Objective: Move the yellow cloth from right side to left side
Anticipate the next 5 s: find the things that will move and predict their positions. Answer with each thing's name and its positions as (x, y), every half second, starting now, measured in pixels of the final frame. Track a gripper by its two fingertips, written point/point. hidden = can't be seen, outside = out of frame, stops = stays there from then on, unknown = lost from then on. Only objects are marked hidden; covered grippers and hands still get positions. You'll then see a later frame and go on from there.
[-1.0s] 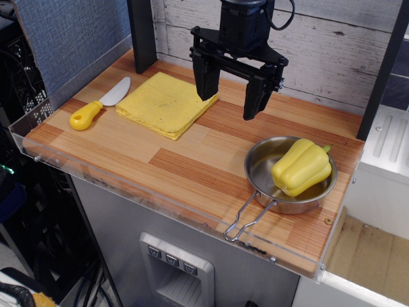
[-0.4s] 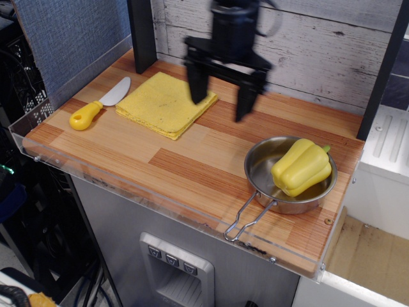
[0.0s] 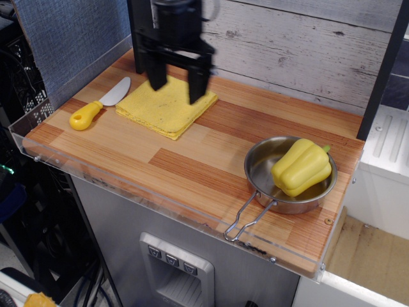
folded yellow cloth: (167, 105) (167, 105) (167, 105) (167, 105) (167, 105) (167, 105) (167, 105) (168, 106) (175, 112) (228, 132) (263, 136)
steel pan with wire handle: (288, 177) (288, 177) (288, 177) (288, 177) (288, 177) (288, 177) (288, 177) (288, 177) (288, 177) (288, 177) (302, 185)
yellow bell pepper: (302, 167) (302, 167) (302, 167) (302, 167) (302, 167) (302, 167) (302, 167) (302, 167) (302, 167) (302, 167) (316, 177)
black robot gripper: (158, 89)/(193, 104) (138, 82)/(170, 97) (134, 86)/(165, 100) (138, 92)/(168, 105) (142, 98)/(171, 110) (142, 99)/(171, 112) (142, 100)/(171, 112) (142, 102)/(172, 113) (148, 107)/(179, 116) (199, 123)/(234, 134) (235, 132)/(272, 146)

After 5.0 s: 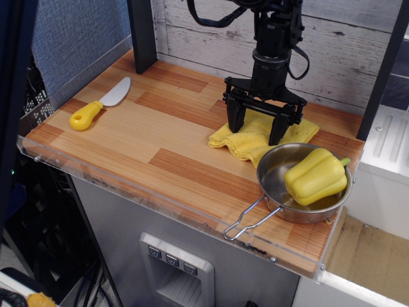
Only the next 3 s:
folded yellow cloth: (263, 136) (255, 145) (251, 143) stops
steel pan with wire handle: (302, 185) (298, 193) stops
black robot gripper: (235, 132)/(272, 146) (226, 133)/(265, 148) (218, 106)/(259, 120) (212, 81)/(255, 95) (197, 70)/(238, 84) (185, 61)/(225, 75) (185, 61)/(225, 75)

